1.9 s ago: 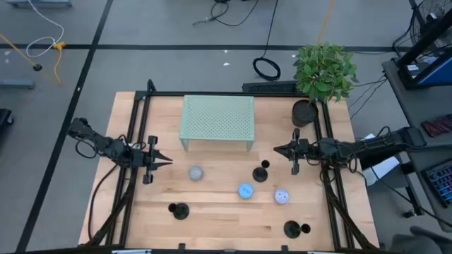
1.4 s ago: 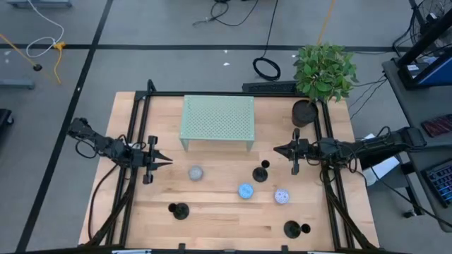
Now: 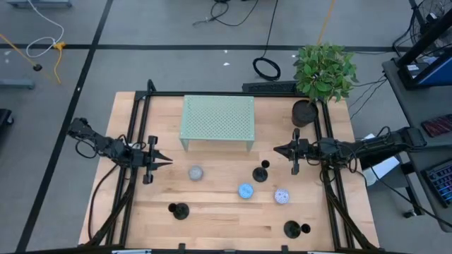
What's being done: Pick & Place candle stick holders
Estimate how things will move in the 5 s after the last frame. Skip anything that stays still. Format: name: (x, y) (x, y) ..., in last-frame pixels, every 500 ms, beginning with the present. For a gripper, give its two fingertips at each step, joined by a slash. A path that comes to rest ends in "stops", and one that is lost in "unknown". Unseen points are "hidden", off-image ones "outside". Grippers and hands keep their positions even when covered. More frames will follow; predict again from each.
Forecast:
black candlestick holder: (261, 171) (261, 171) (261, 171) (261, 171) (261, 171) (261, 171) (261, 173) (262, 169) (253, 147) (242, 120) (242, 102)
robot's left gripper: (172, 162)/(172, 164) (172, 162)/(172, 164) (172, 162)/(172, 164) (170, 155)/(170, 157) (171, 150)/(171, 158) (171, 145)/(171, 155) stops
robot's right gripper: (274, 149)/(274, 149) (274, 149)/(274, 149) (275, 147)/(275, 147) (275, 164)/(273, 158) (272, 174)/(269, 163) (261, 175)/(259, 165) (259, 170)/(258, 169) (260, 167)/(259, 166) (247, 158)/(247, 157) (237, 119)/(237, 118) (244, 93)/(244, 93)

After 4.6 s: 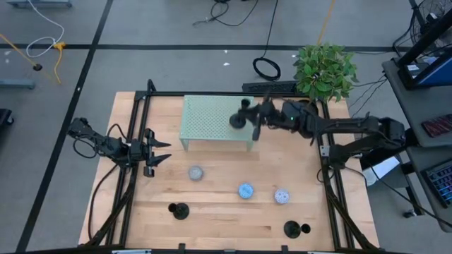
black candlestick holder: (240, 115) (243, 99) stops
black candlestick holder: (179, 210) (179, 210) (179, 210) (179, 210) (179, 210) (179, 210) (179, 210) (179, 210) (182, 210) (195, 203) (203, 165)
robot's left gripper: (171, 146)/(171, 155) (171, 146)/(171, 155) (171, 146)/(171, 155) (175, 158)/(173, 168) (175, 181)/(170, 189) (175, 192)/(170, 200) (179, 201)/(173, 208) (184, 207)/(178, 214) (183, 210)/(182, 211) (198, 203)/(198, 203) (213, 150)/(213, 151)
robot's right gripper: (239, 108)/(239, 108) (242, 93)/(242, 93) (241, 92)/(243, 91) (239, 95)/(244, 90) (237, 103)/(244, 94) (236, 104)/(243, 96) (236, 104)/(243, 96) (237, 105)/(243, 97) (237, 107)/(243, 98) (245, 112)/(251, 102) (247, 112)/(254, 103)

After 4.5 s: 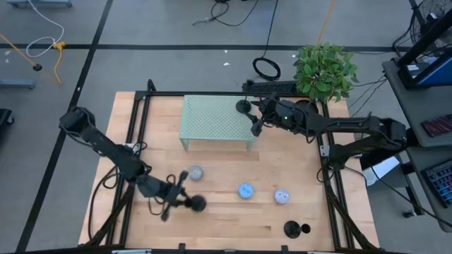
black candlestick holder: (195, 203) (203, 165) (211, 126) (216, 103) stops
robot's left gripper: (198, 203)/(198, 203) (213, 150)/(213, 151) (217, 111)/(217, 112) (218, 97)/(218, 97) (218, 99)/(219, 100) (218, 99)/(218, 102) (216, 99)/(217, 101) (214, 100)/(217, 108) (217, 107)/(219, 114) stops
robot's right gripper: (245, 112)/(251, 102) (247, 112)/(254, 103) (246, 115)/(252, 106) (245, 116)/(252, 107) (245, 119)/(251, 110) (247, 136)/(250, 125) (269, 167)/(265, 155) (302, 192)/(291, 183) (310, 209)/(299, 203) (310, 218)/(300, 213) (312, 226)/(302, 221)

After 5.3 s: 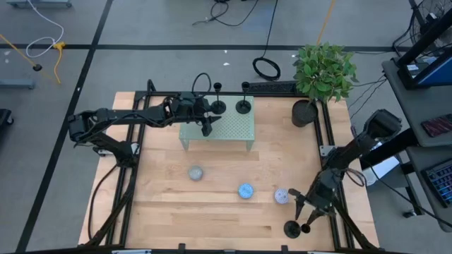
black candlestick holder: (297, 229) (297, 229) (293, 229) (263, 195) (239, 164) (238, 162) (238, 160) (234, 159) (208, 141) (188, 117) (191, 103)
robot's left gripper: (218, 110)/(220, 117) (218, 110)/(220, 117) (217, 109)/(220, 117) (206, 119)/(208, 127) (220, 152)/(219, 161) (241, 157)/(241, 166) (242, 160)/(242, 161) (241, 157)/(241, 158) (216, 144)/(216, 145) (191, 115)/(191, 115) (194, 98)/(194, 99)
robot's right gripper: (306, 228)/(297, 223) (301, 236)/(293, 232) (295, 233)/(294, 233) (265, 195)/(265, 195) (238, 161)/(238, 161) (236, 158)/(236, 157) (236, 158)/(236, 157) (237, 161)/(237, 154) (238, 157)/(240, 146) stops

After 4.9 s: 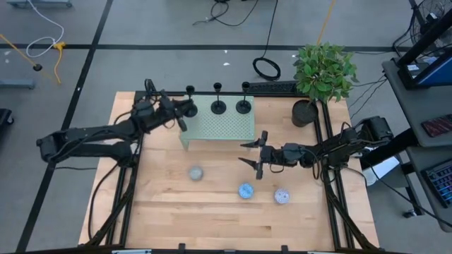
robot's left gripper: (193, 100)/(193, 101) (197, 98)/(198, 99) (196, 97)/(198, 100) (194, 96)/(199, 103) (186, 94)/(193, 102) (185, 102)/(191, 112) (187, 107)/(192, 117) stops
robot's right gripper: (238, 157)/(240, 145) (238, 157)/(240, 146) (238, 158)/(240, 146) (240, 175)/(239, 160) (246, 189)/(243, 174) (244, 194)/(242, 179) (244, 198)/(242, 184) (245, 199)/(242, 185) (242, 199)/(238, 184) (246, 206)/(240, 191) (246, 205)/(240, 190)

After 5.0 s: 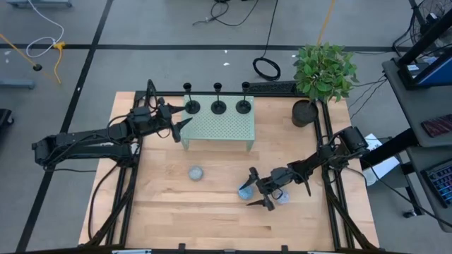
round blue candle tin: (245, 191) (245, 191) (245, 191) (245, 192) (245, 192) (245, 191) (245, 191) (245, 191) (245, 187) (243, 175) (243, 154)
robot's left gripper: (187, 108)/(192, 118) (187, 108)/(192, 118) (187, 108)/(192, 118) (187, 108)/(192, 118) (187, 108)/(192, 118) (187, 108)/(192, 118) (187, 108)/(192, 118) (188, 109)/(192, 118) (197, 127)/(199, 137) stops
robot's right gripper: (246, 205)/(240, 190) (245, 203)/(239, 188) (243, 199)/(239, 183) (245, 202)/(241, 184) (245, 203)/(241, 185) (242, 201)/(238, 183) (242, 201)/(238, 183) (242, 201)/(238, 183) (241, 197)/(238, 184) (236, 189)/(234, 175) (235, 160)/(236, 146)

